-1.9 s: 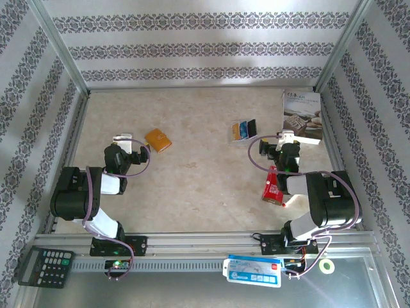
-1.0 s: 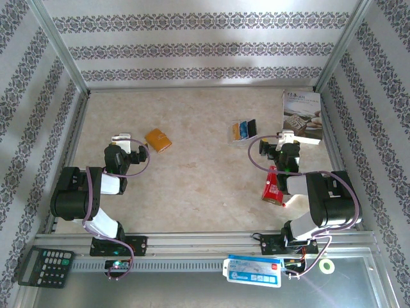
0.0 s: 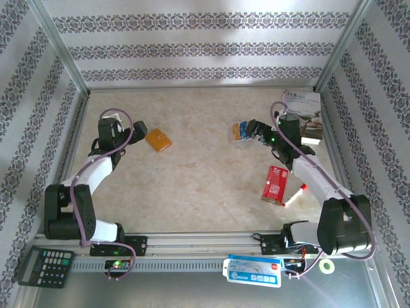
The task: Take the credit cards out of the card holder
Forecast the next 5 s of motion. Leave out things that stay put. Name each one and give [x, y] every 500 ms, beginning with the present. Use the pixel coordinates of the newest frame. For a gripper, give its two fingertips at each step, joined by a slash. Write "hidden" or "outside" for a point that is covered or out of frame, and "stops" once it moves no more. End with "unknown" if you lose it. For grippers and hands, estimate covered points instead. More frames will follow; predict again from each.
orange card holder: [158, 140] [158, 140] [158, 140] [168, 150] [177, 161] [184, 167] stops
robot's left gripper: [124, 134]/[142, 126] [142, 137]/[154, 131] [154, 139]/[164, 137] [175, 155]/[182, 155] [168, 148]/[181, 145] [163, 167]/[170, 161] [172, 167]/[176, 163] [173, 162]/[178, 158] [173, 169]/[178, 165] [176, 168]/[181, 164] [178, 169]/[182, 166]
robot's right gripper: [250, 126]/[268, 134] [232, 129]/[248, 136] [227, 131]/[243, 137] [228, 131]/[244, 138] [212, 141]/[230, 147] [184, 158]/[194, 159] [184, 170]/[192, 171] [186, 164]/[194, 166] [190, 169]/[196, 170] stops

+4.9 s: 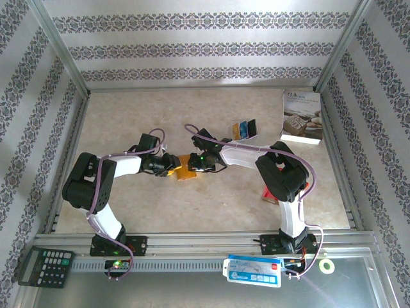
robot's left gripper: [177, 170]/[181, 166] [179, 167]/[181, 165] [180, 163]/[181, 162] [181, 162]/[181, 162] [179, 164]/[179, 164] [179, 164]/[179, 164] [179, 164]/[179, 164] [162, 155]/[175, 148] [151, 145]/[167, 135] [153, 147]/[168, 138] [181, 153]/[189, 150]
robot's right gripper: [191, 169]/[195, 170] [193, 168]/[197, 168] [189, 157]/[196, 158] [186, 160]/[194, 161] [188, 162]/[196, 163] [199, 164]/[206, 165] [195, 159]/[199, 159] [200, 159]/[200, 159] [191, 153]/[191, 153] [193, 149]/[193, 149] [214, 155]/[214, 155]

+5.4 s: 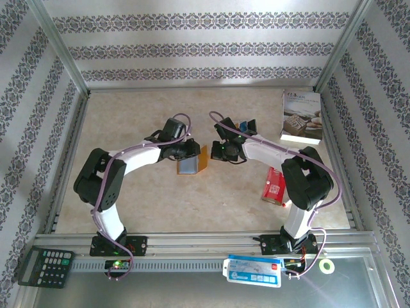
robot's left gripper: [198, 153]/[200, 152] [203, 160]/[203, 160] [203, 161]/[203, 161] [198, 157]/[198, 157] [180, 158]/[181, 158] [180, 163]/[183, 162] [184, 164]/[186, 164] [189, 163]/[193, 162] [197, 158]/[202, 156] [202, 160]/[209, 157] [182, 150]/[189, 145]
robot's right gripper: [217, 156]/[217, 156] [219, 149]/[223, 150] [212, 156]/[212, 156] [213, 164]/[213, 164] [212, 163]/[212, 163] [212, 163]/[212, 163] [212, 163]/[212, 163] [212, 163]/[212, 163] [213, 162]/[213, 162] [217, 156]/[220, 157] [203, 157]/[206, 158]

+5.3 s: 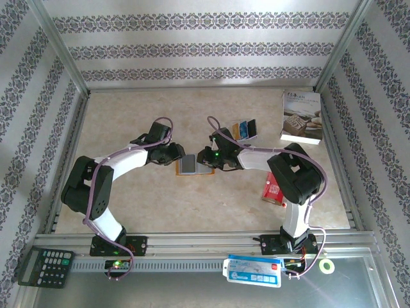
black credit card: [188, 164] [189, 164] [189, 164] [189, 164] [189, 164] [191, 164] [192, 165] [193, 165] [193, 165] [193, 165] [206, 162]
robot's left gripper: [178, 158]/[183, 155] [180, 162]/[183, 161] [181, 162]/[181, 162] [181, 162]/[181, 162] [182, 162]/[182, 162] [180, 162]/[183, 161] [180, 162]/[184, 161] [185, 164]/[188, 163] stops
robot's right gripper: [198, 160]/[201, 162] [196, 159]/[199, 161] [195, 158]/[197, 159] [196, 159]/[197, 160] [195, 160]/[196, 161] [197, 161]/[197, 161] [199, 161]/[199, 161] [200, 161]/[200, 161] [198, 161]/[200, 163] [198, 162]/[199, 163] [210, 159]/[210, 159]

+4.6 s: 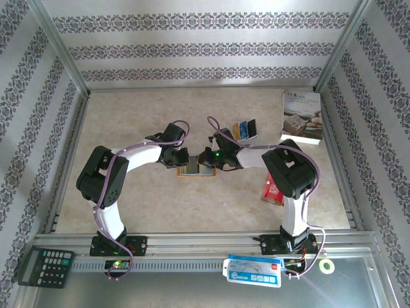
black credit card: [193, 165] [207, 158] [210, 141] [211, 131] [211, 128] [225, 125] [247, 123] [252, 127] [252, 129] [252, 130] hidden
robot's left gripper: [184, 164]/[186, 163] [182, 162]/[188, 161] [194, 142]/[205, 137] [207, 135]/[209, 132] [208, 128]/[208, 128] [193, 135]/[196, 130] [152, 146]/[163, 136] [147, 149]/[163, 141] [146, 151]/[162, 143] [146, 151]/[162, 143] [148, 154]/[163, 144]
robot's right gripper: [199, 162]/[199, 162] [211, 158]/[211, 158] [216, 138]/[216, 138] [219, 129]/[219, 129] [214, 126]/[215, 128] [216, 131]/[216, 131] [247, 125]/[247, 125] [255, 125]/[255, 125] [255, 126]/[255, 126] [253, 125]/[258, 126] [225, 140]/[236, 140]

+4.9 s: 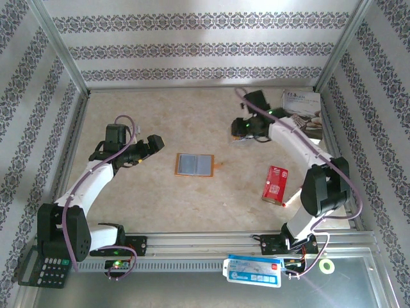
robot's left gripper: [148, 153]/[163, 144] [146, 153]/[161, 143] [143, 153]/[159, 143] [144, 154]/[159, 144] [147, 158]/[161, 149] [167, 163]/[172, 160] [181, 167]/[182, 166] [183, 166]/[183, 166] [182, 166]/[183, 166] [193, 163]/[195, 161] [200, 165]/[205, 163]
robot's right gripper: [236, 131]/[246, 132] [197, 161]/[208, 160] [187, 162]/[198, 161] [188, 166]/[198, 164] [191, 165]/[197, 165] [192, 165]/[196, 165] [192, 165]/[196, 165] [192, 165]/[196, 165] [204, 161]/[210, 160] [208, 152]/[215, 152] [211, 150]/[218, 151]

